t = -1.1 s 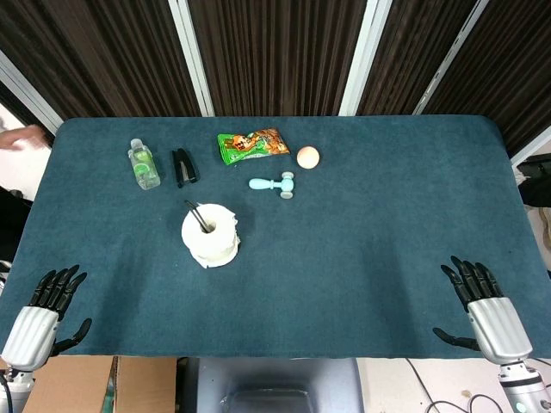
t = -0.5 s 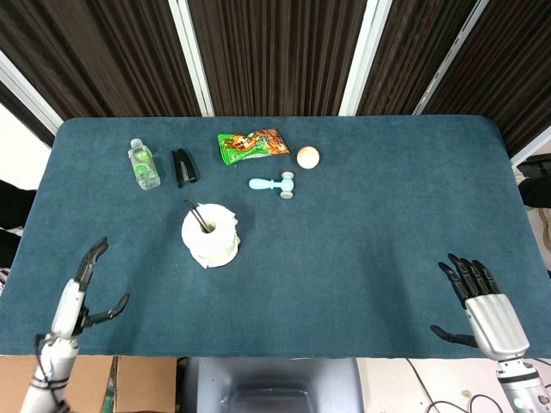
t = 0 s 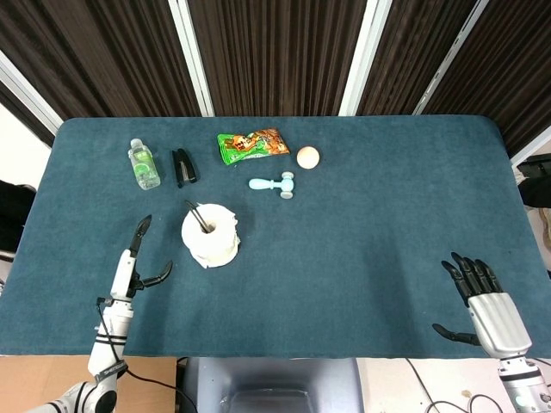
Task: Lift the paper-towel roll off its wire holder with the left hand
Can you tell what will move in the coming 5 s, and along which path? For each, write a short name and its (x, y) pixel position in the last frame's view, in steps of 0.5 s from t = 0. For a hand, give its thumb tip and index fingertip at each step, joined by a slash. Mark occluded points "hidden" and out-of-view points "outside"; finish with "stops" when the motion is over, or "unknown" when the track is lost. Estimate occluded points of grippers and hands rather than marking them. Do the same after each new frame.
white paper-towel roll: (211, 235) (211, 235) (214, 234) (216, 231) (212, 226) (197, 199) (139, 169) (130, 201) (156, 231) (155, 231) (146, 235)
left robot hand: (170, 262)/(151, 216) (192, 256)/(174, 214) (211, 253)/(192, 211) (215, 248)/(196, 207) (211, 244)/(193, 203) (196, 227)/(171, 177) (142, 206)/(105, 145) (134, 229)/(108, 182) (159, 252)/(143, 210) (154, 250)/(134, 205) (125, 260)/(105, 216)
right robot hand: (433, 325)/(443, 262) (437, 324)/(447, 260) (442, 323)/(455, 258) (445, 323)/(459, 258) (444, 324)/(458, 259) (443, 326)/(455, 261) (446, 329)/(459, 262) (440, 330)/(450, 265) stops

